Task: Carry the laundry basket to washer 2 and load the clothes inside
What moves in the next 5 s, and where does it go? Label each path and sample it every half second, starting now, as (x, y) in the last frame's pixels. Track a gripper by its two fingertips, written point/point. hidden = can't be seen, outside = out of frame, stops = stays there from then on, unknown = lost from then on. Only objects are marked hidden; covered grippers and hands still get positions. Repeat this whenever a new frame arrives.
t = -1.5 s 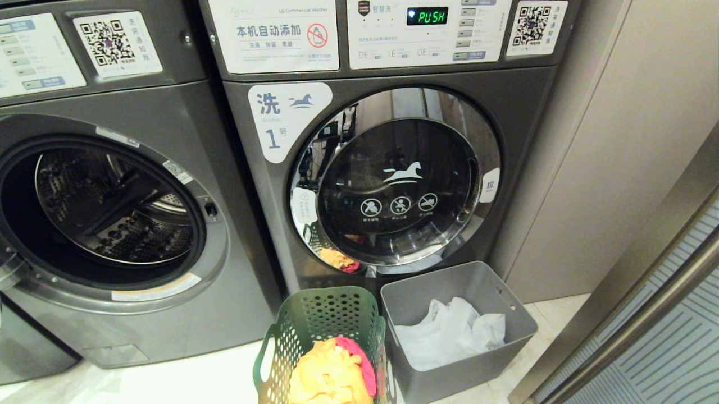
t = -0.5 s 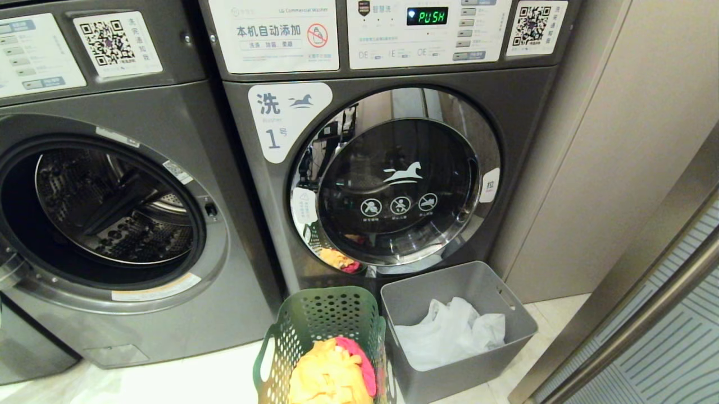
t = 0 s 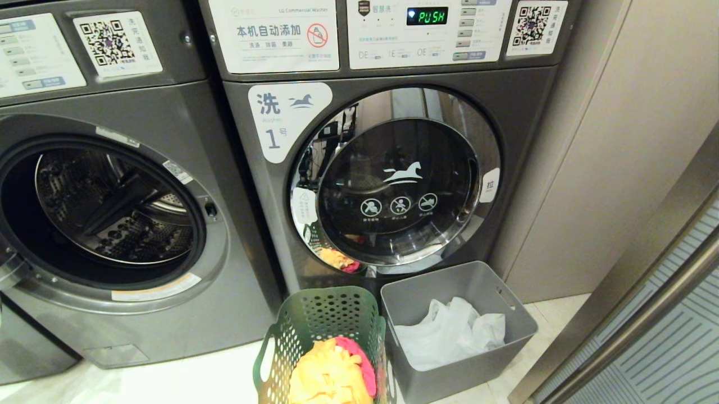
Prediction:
green perforated laundry basket: (324, 359) (335, 359) (346, 359) (364, 359) (408, 359) (449, 359) (488, 359) (526, 358) (537, 358) stops
yellow garment: (328, 377) (337, 377) (346, 376) (361, 376) (397, 376) (433, 376) (471, 375) (508, 374) (517, 373) stops
pink-red garment: (349, 368) (359, 368) (369, 367) (383, 367) (418, 367) (454, 367) (489, 367) (523, 366) (532, 367) stops

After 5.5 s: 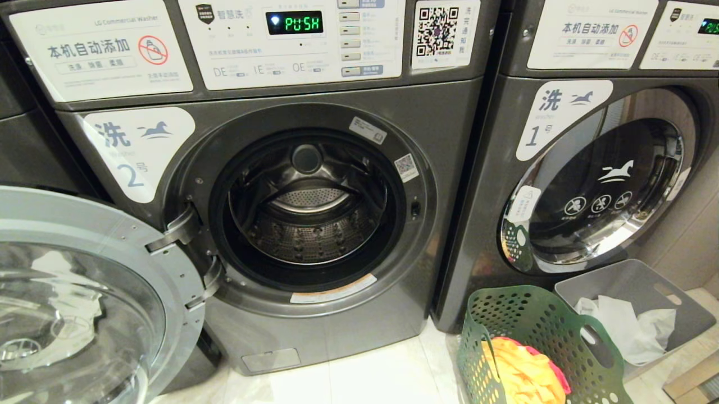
green perforated laundry basket: (543, 360) (543, 360) (543, 360) (581, 373) (595, 378) (601, 374) (609, 366) (615, 359) (618, 354) stops
yellow garment: (521, 375) (521, 375) (521, 375) (555, 390) (567, 396) (573, 391) (580, 382) (586, 374) (591, 368) stops
pink-red garment: (537, 369) (537, 369) (537, 369) (570, 386) (581, 392) (587, 387) (596, 377) (603, 368) (608, 361) stops

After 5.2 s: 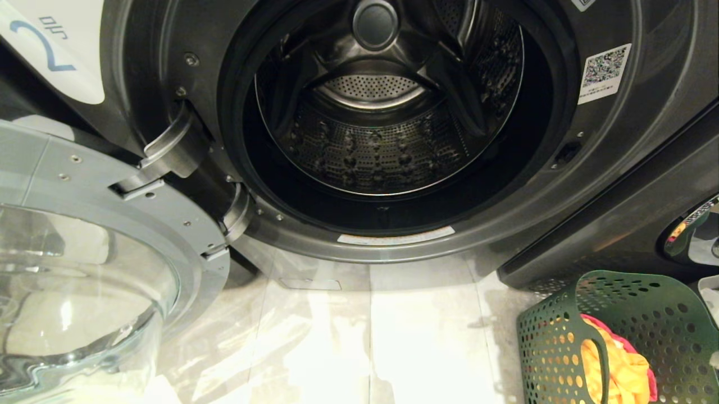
yellow garment: (595, 365) (595, 365) (595, 365) (594, 366) (591, 367) (588, 369) (583, 372) (580, 374) (576, 376) (591, 371) (616, 366)
pink-red garment: (611, 357) (611, 357) (611, 357) (610, 357) (606, 357) (603, 358) (597, 359) (591, 360) (586, 360) (591, 354) (605, 346)
right gripper: outside (672, 376)/(693, 401) (638, 366)/(661, 399) (613, 361)/(636, 396) (597, 361)/(618, 391) (582, 360)/(601, 386) (576, 367)/(590, 386) (574, 374)/(583, 385) (573, 380)/(576, 385) (599, 376)/(603, 381) (632, 378)/(635, 383)

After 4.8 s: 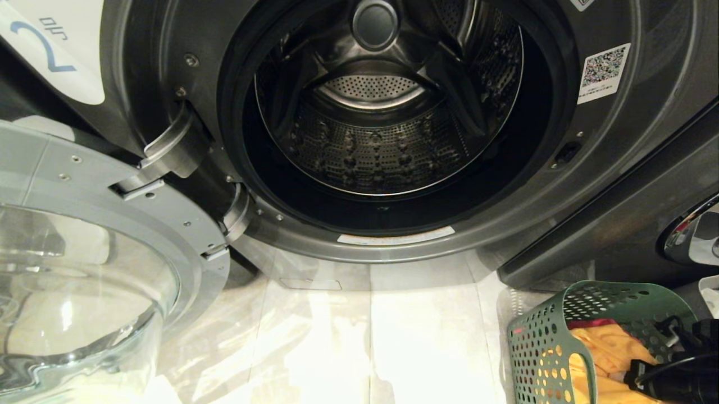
yellow garment: (604, 367) (634, 364) (655, 336) (664, 308) (654, 346) (606, 308) (506, 252) (429, 217) (393, 196) (381, 180) (377, 166)
pink-red garment: (597, 350) (617, 339) (638, 315) (646, 279) (634, 280) (571, 257) (496, 229) (439, 216) (419, 224) stops
right gripper: (617, 375)/(620, 379) (655, 382)/(658, 388) (705, 365)/(709, 370) outside outside (633, 249)/(635, 256) (538, 227)/(540, 234) (438, 193)/(440, 199) (397, 157)/(400, 162) (385, 128)/(389, 132) (381, 102)/(386, 106)

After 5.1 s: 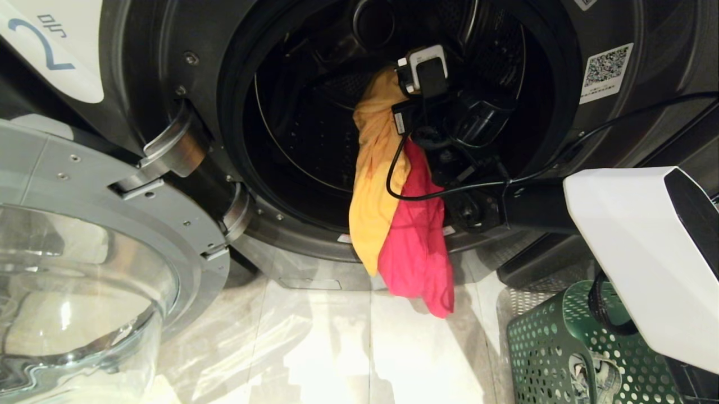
yellow garment: (376, 164) (374, 167) (371, 170) (371, 189) stops
right gripper: (381, 99)/(385, 102) (373, 104)/(391, 103) (365, 109)/(397, 103) (368, 152)/(399, 139) (372, 185)/(402, 164) (375, 191)/(404, 172) (381, 224)/(410, 205) (387, 244)/(418, 227) (385, 239)/(417, 227) (381, 236)/(412, 226) (389, 235)/(402, 231)

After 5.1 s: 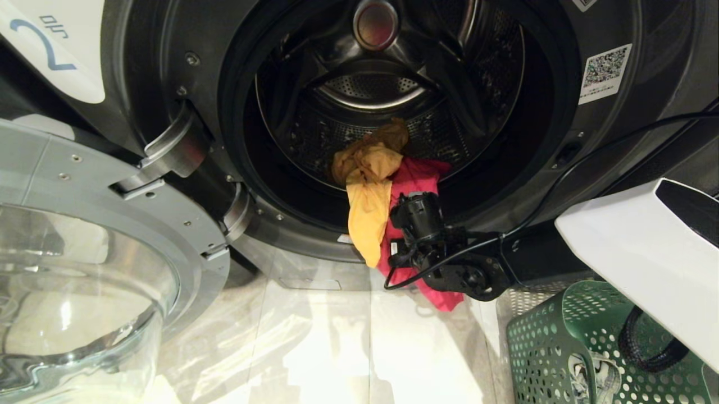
yellow garment: (368, 186) (368, 185) (366, 174) (364, 159) (362, 158) stops
pink-red garment: (417, 233) (414, 230) (411, 218) (407, 196) (396, 182) (386, 169) (381, 161) (385, 163) (388, 165) stops
right gripper: (392, 235)/(399, 232) (392, 230)/(398, 228) (384, 194)/(389, 192) (380, 157)/(387, 154) (372, 149)/(386, 145) (363, 141)/(385, 136) (374, 164)/(401, 157) (413, 233)/(443, 223) (453, 302)/(484, 290) (567, 350)/(593, 340) (682, 364)/(705, 360)

